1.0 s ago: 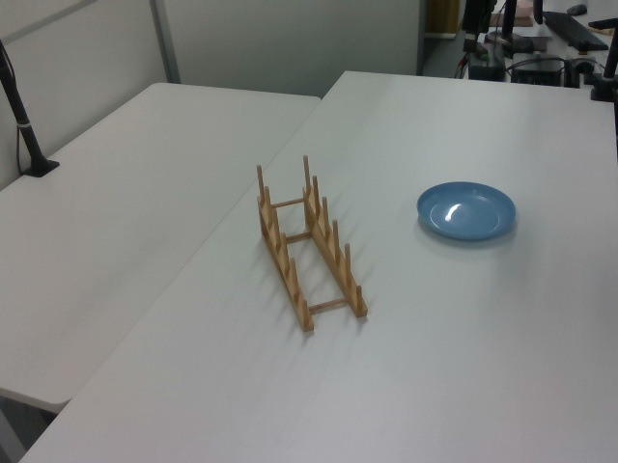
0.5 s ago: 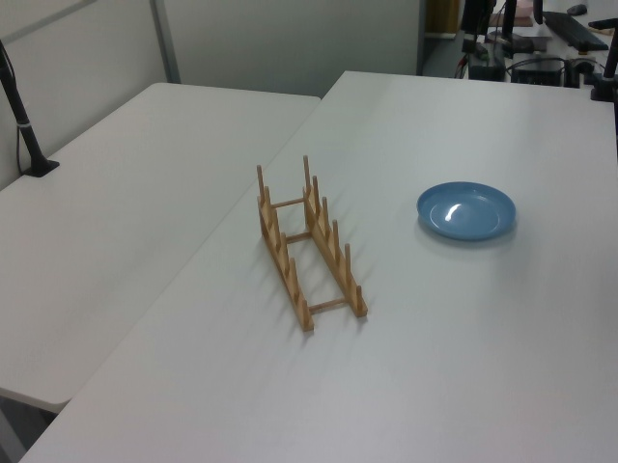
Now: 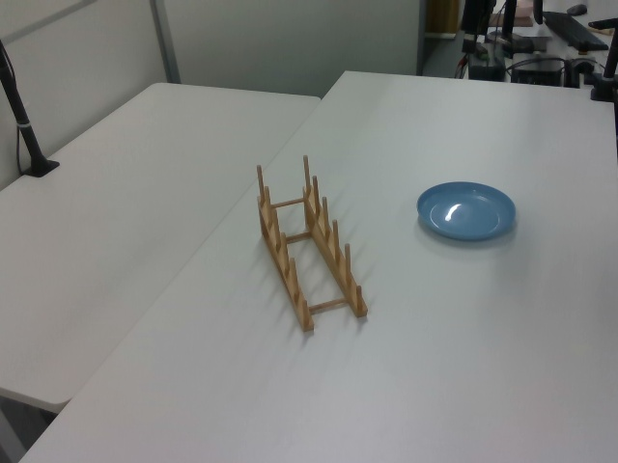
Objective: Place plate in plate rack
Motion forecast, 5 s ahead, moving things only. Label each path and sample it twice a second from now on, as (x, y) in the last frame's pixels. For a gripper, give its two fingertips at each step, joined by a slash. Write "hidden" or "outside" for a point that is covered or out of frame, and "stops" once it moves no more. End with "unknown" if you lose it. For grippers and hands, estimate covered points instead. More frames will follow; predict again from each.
blue plate: (466, 210) (466, 210) (466, 210) (466, 210) (466, 210) (464, 210) (460, 209) (445, 200) (415, 154) (375, 102) (327, 74)
black robot gripper: (468, 51)/(506, 43) (486, 66)/(502, 54) (498, 105)/(493, 90) (488, 155)/(489, 137) (474, 186)/(482, 167) (470, 192)/(478, 178) (469, 189)/(472, 183) (457, 172)/(458, 168) (432, 125)/(433, 121) (398, 73)/(398, 69) (357, 45)/(356, 42)

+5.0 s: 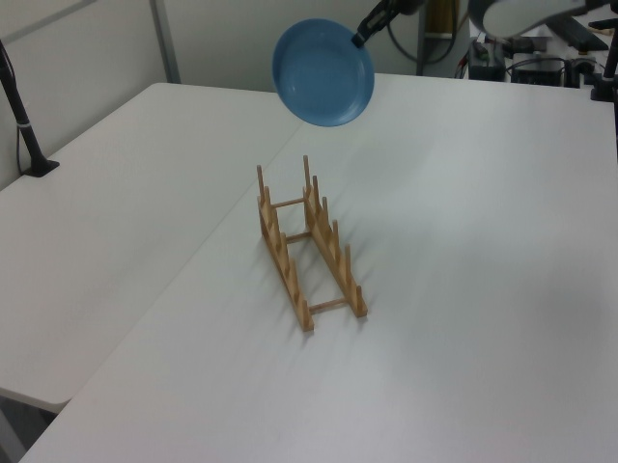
blue plate: (323, 72) (299, 71) (288, 98) (280, 111) (278, 122) (280, 138) (286, 159) (285, 166) stops
black robot gripper: (354, 43)/(353, 41) (339, 45)/(337, 42) (328, 72)/(326, 68) (322, 86)/(320, 82) (319, 96)/(317, 92) (319, 110)/(317, 106) (313, 122)/(311, 119) (310, 138)/(303, 126) (309, 90)/(310, 81) (359, 76)/(401, 68) (427, 62)/(465, 52)

